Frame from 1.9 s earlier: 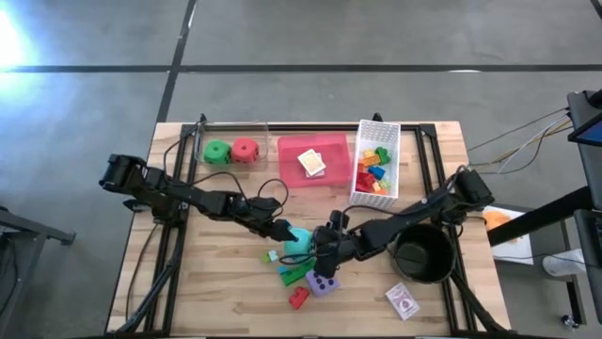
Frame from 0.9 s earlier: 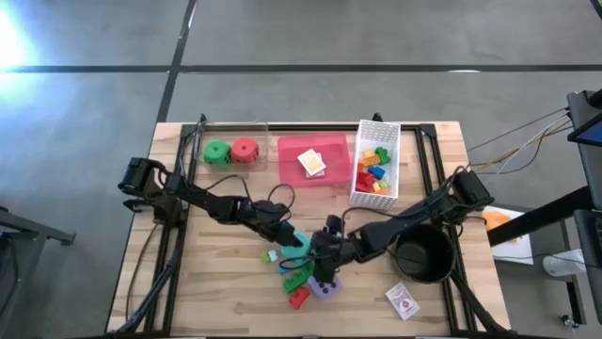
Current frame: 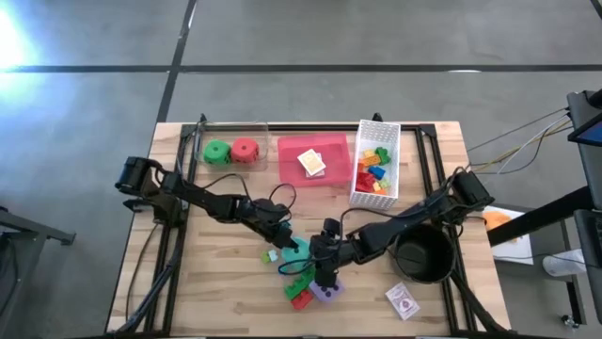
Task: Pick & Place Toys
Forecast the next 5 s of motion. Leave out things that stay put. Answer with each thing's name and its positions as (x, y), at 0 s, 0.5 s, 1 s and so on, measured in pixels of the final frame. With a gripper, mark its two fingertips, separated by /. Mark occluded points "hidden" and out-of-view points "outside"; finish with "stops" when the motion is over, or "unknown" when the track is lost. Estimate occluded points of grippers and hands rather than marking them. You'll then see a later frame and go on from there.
teal foam die: (296, 251) (291, 248) (282, 225) (266, 191) (250, 160) (225, 144) (216, 140) (212, 140) stops
robot's left gripper: (293, 249)/(295, 250) (287, 244)/(288, 245) (275, 217)/(275, 217) (256, 187)/(257, 187) (242, 158)/(242, 158) (214, 140)/(215, 140) (212, 134)/(212, 134) (212, 136)/(213, 136) (215, 138)/(215, 138) stops
robot's right gripper: (308, 253)/(311, 240) (316, 242)/(320, 229) (328, 229)/(334, 216) (335, 221)/(342, 209) (335, 217)/(342, 206) stops

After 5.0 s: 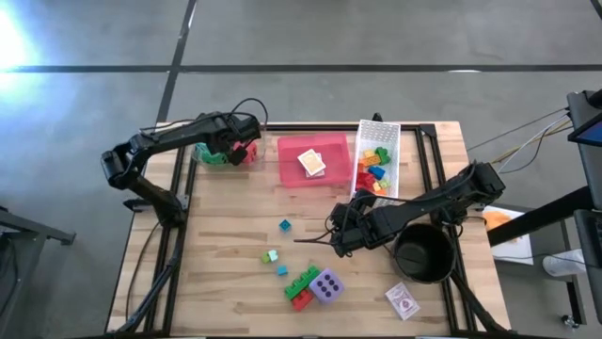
robot's left gripper: (216, 139)/(218, 141) (214, 138)/(223, 146) (213, 136)/(226, 147) (220, 139)/(232, 152) (236, 170)/(247, 185) (238, 186)/(245, 203) (242, 187)/(248, 205) (243, 197)/(247, 215) (240, 199)/(243, 218) stops
robot's right gripper: (337, 216)/(344, 205) (337, 216)/(344, 205) (337, 216)/(344, 205) (337, 215)/(343, 203) (324, 216)/(330, 205) (301, 218)/(307, 203) (295, 216)/(305, 197) (280, 223)/(291, 204) (279, 229)/(290, 211) stops

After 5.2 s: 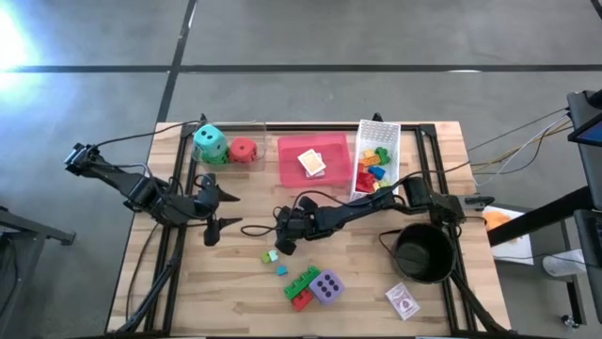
robot's right gripper: (285, 223)/(288, 217) (289, 220)/(292, 214) (305, 201)/(309, 194) (348, 171)/(354, 165) (374, 164)/(380, 159) (374, 181)/(380, 176) (370, 187)/(375, 182) (370, 185)/(375, 180) (370, 188)/(374, 183) (370, 189)/(375, 182) (366, 189)/(375, 178)

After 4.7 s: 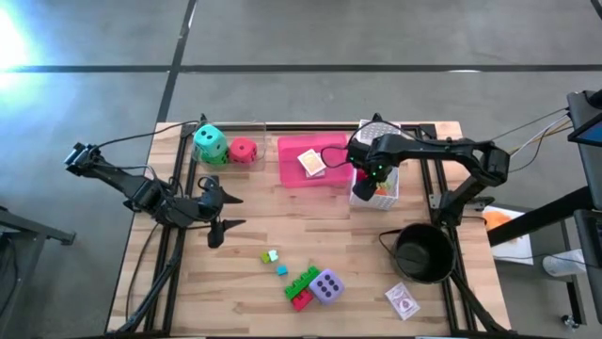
robot's left gripper: (244, 202)/(246, 221) (244, 202)/(246, 221) (243, 202)/(246, 221) (243, 202)/(246, 221) (243, 202)/(246, 221) (246, 204)/(249, 223) (259, 219)/(262, 238) (256, 240)/(261, 256) (263, 250)/(269, 266) stops
robot's right gripper: (368, 189)/(376, 180) (367, 187)/(377, 175) (367, 187)/(377, 175) (367, 191)/(376, 179) (369, 187)/(379, 174) (368, 184)/(379, 171) (343, 197)/(352, 182) (330, 206)/(340, 190) stops

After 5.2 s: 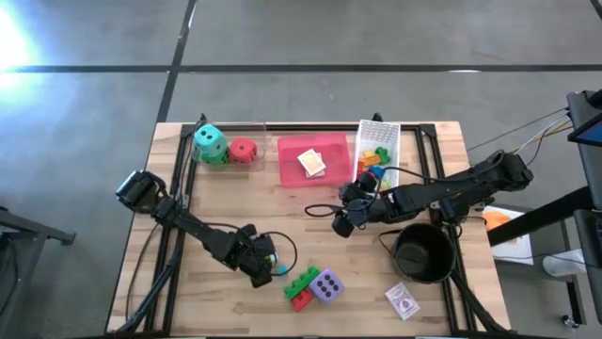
small lime green block: (266, 257) (261, 253) (269, 246) (284, 239) (288, 234) (295, 228) (297, 225) (296, 227) (296, 231) (308, 210) (336, 176)
robot's left gripper: (265, 251)/(268, 259) (259, 251)/(261, 258) (278, 246)/(278, 255) (292, 231)/(292, 240) (295, 232)/(293, 241) (301, 227)/(300, 235) (303, 223)/(302, 231) (303, 219)/(302, 236) (303, 217)/(300, 241) (292, 224)/(288, 250) (276, 215)/(276, 239)
robot's right gripper: (330, 206)/(339, 190) (330, 206)/(339, 190) (317, 229)/(319, 208) (297, 236)/(298, 217) (289, 240)/(291, 220) (289, 239)/(291, 218) (291, 225)/(293, 218) (291, 228)/(292, 222) (291, 229)/(292, 223) (298, 214)/(300, 207) (350, 160)/(354, 156)

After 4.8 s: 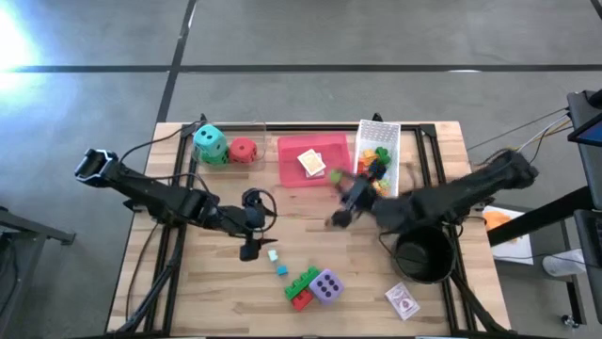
robot's right gripper: (328, 178)/(333, 172) (370, 145)/(375, 142) (373, 149)/(378, 146) (373, 160)/(376, 157) (375, 168)/(378, 164) (372, 166)/(374, 162) (376, 171)/(377, 166) (375, 171)/(377, 166) (373, 175)/(378, 166) (372, 178)/(380, 162) (378, 174)/(387, 158)

